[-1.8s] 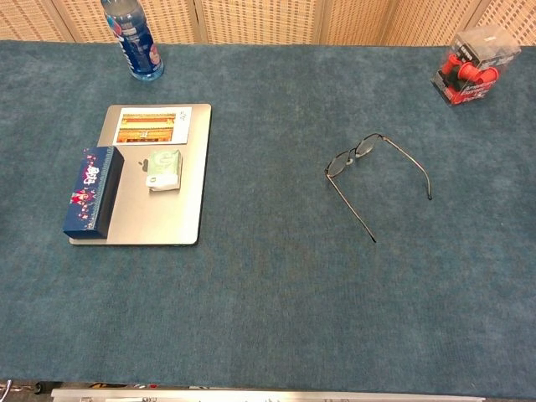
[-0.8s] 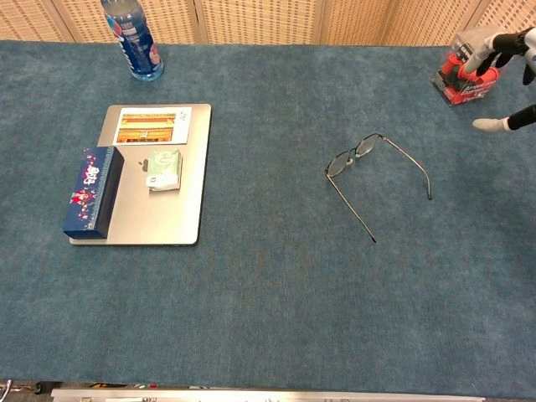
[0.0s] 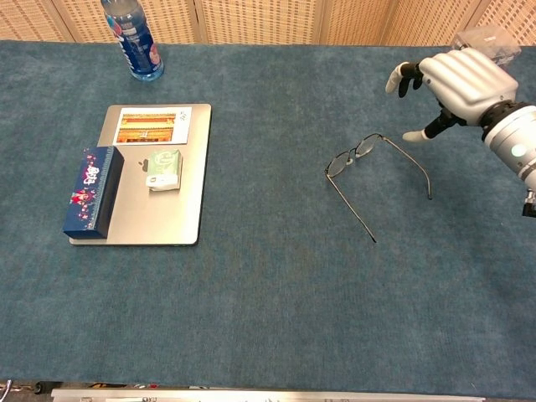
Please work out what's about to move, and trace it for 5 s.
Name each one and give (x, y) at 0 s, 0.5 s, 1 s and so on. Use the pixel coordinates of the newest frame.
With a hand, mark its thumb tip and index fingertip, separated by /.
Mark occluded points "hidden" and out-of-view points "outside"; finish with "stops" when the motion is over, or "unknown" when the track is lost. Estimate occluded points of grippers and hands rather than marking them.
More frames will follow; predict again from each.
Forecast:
thin metal-framed eyeglasses: (370, 168) (370, 168) (370, 168) (365, 160) (349, 145) (347, 140) stops
white five-fingered robot hand: (405, 137)/(389, 90) (386, 142)/(369, 100) (369, 142)/(353, 102) (357, 141)/(341, 103) (345, 129)/(330, 90) (339, 111)/(324, 70) (340, 87)/(327, 39) (387, 85)/(375, 27) (425, 74)/(415, 29) (427, 77)/(416, 42) (421, 79)/(409, 46)

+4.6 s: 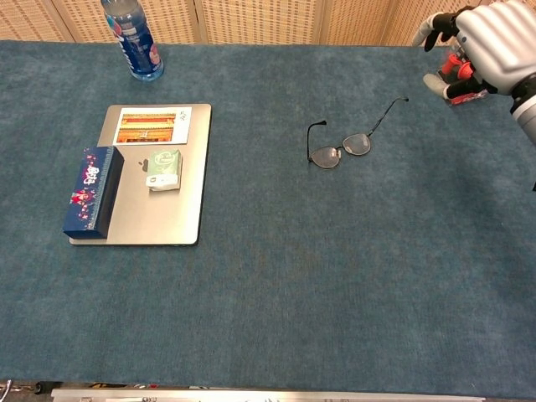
thin metal-framed eyeglasses: (348, 139) (348, 139) (348, 139) (346, 139) (343, 142) (342, 146) (341, 148) (341, 150) (347, 153) (353, 155) (357, 155)
white five-fingered robot hand: (425, 78)/(415, 44) (419, 79)/(407, 47) (412, 81)/(398, 50) (396, 86)/(382, 56) (380, 93)/(367, 64) (367, 105)/(354, 76) (356, 116)/(342, 89) (350, 129)/(336, 101) (350, 141)/(336, 108) (351, 149)/(337, 112) (353, 148)/(338, 109)

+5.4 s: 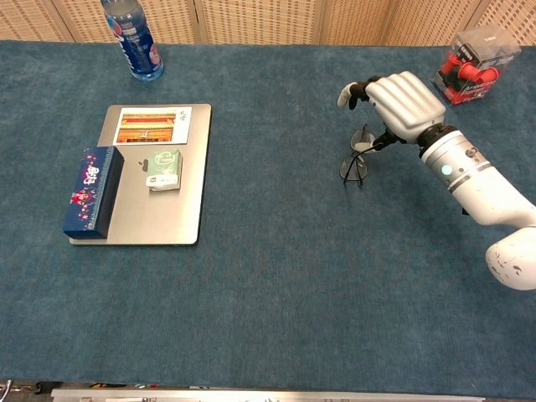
white five-fingered robot hand: (355, 147)/(340, 106) (373, 103)/(361, 51) (376, 94)/(366, 33) (358, 133)/(340, 77) (345, 154)/(321, 109) (343, 151)/(317, 119) (349, 150)/(322, 122) (356, 146)/(330, 119) (363, 143)/(340, 117) (371, 141)/(349, 117) (375, 140)/(352, 114)

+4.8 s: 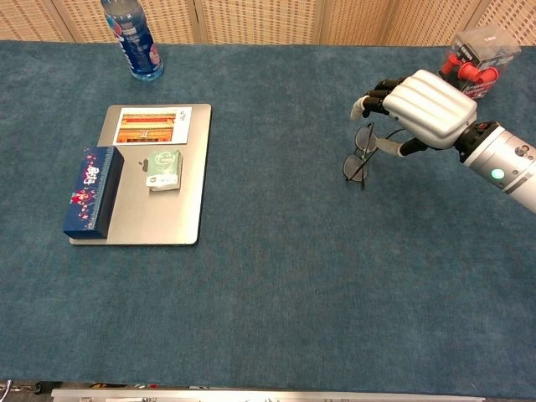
white five-fingered robot hand: (377, 142)/(353, 118) (372, 136)/(350, 109) (375, 127)/(355, 99) (372, 122)/(353, 95) (367, 126)/(348, 100) (365, 131)/(348, 106) (367, 134)/(349, 109) (365, 136)/(348, 110) (356, 129)/(339, 103) (353, 132)/(336, 106) (353, 136)/(337, 112)

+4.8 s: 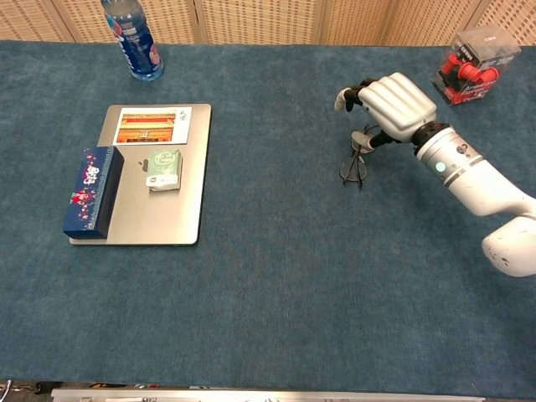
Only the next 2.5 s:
white five-fingered robot hand: (353, 134)/(337, 110) (353, 140)/(338, 116) (354, 134)/(338, 108) (391, 105)/(376, 72) outside outside

